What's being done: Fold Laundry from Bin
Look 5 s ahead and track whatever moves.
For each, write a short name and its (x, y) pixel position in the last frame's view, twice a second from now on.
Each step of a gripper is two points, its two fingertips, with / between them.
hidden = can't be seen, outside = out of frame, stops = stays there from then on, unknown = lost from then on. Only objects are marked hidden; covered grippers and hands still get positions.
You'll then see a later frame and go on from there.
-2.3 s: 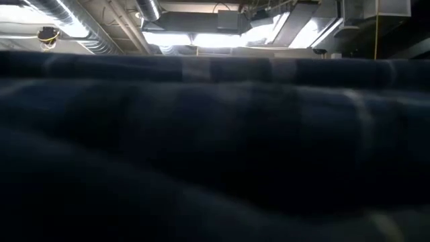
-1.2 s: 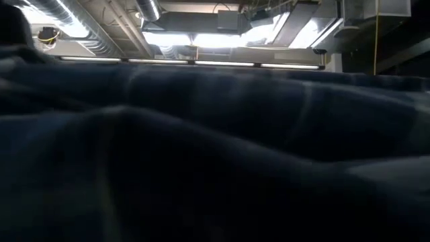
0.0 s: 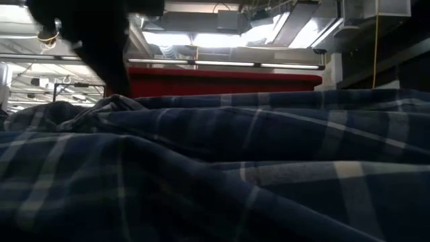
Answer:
blue plaid garment: (220, 168) (222, 167) (222, 167) (222, 167) (222, 167) (223, 165) (221, 163) (209, 155) (183, 138) (158, 121) (165, 126)

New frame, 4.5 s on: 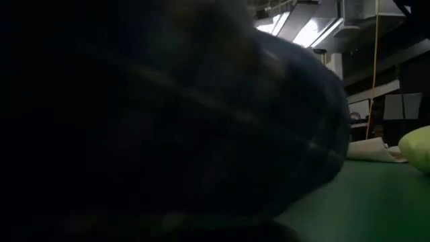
right gripper: outside outside outside outside (291, 10)/(335, 10) (294, 26)/(319, 39) (271, 42)/(294, 59) (261, 49)/(302, 73) (243, 58)/(285, 75) (230, 62)/(265, 77) (218, 66)/(246, 80)

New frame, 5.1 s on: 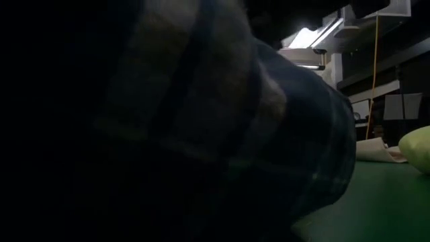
blue plaid garment: (158, 124) (148, 118) (139, 111) (123, 107) (107, 109) (105, 117) (104, 122) (104, 124) (104, 125) (102, 128) (106, 130)
right gripper: (215, 67)/(242, 81) outside outside outside outside outside (72, 73)/(98, 93) (59, 60)/(84, 80) (45, 52)/(71, 72) (38, 72)/(63, 92) (47, 81)/(71, 101)

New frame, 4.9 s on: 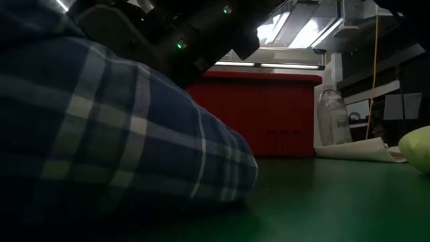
blue plaid garment: (101, 131) (130, 127) (169, 124) (170, 125) (166, 125) (165, 126) (165, 126) (165, 126) (160, 134) (168, 132) (175, 128)
right gripper: (34, 87)/(57, 108) (102, 57)/(126, 77) (161, 44)/(188, 61) outside (141, 44)/(168, 61) (136, 41)/(163, 58) outside outside (286, 131)/(333, 168) outside outside

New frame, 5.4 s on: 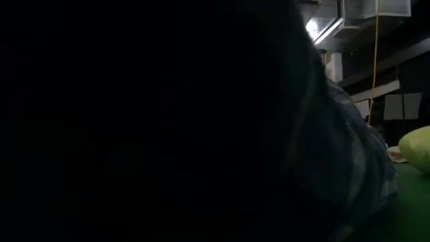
blue plaid garment: (175, 128) (171, 127) (159, 125) (165, 128) (168, 129) (168, 131) (172, 124) (179, 110) (187, 97) (167, 91) (148, 91)
right gripper: outside outside (121, 54)/(148, 71) outside outside (279, 87)/(402, 145) outside outside outside outside outside

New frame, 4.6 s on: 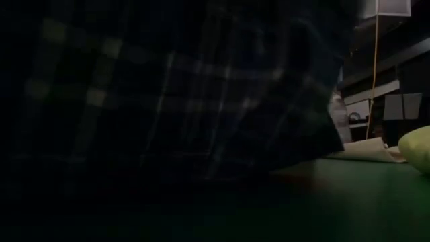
blue plaid garment: (161, 91) (144, 91) (130, 91) (132, 93) (179, 102) (193, 106) (165, 99) (137, 92) (126, 93) (119, 97) (118, 97)

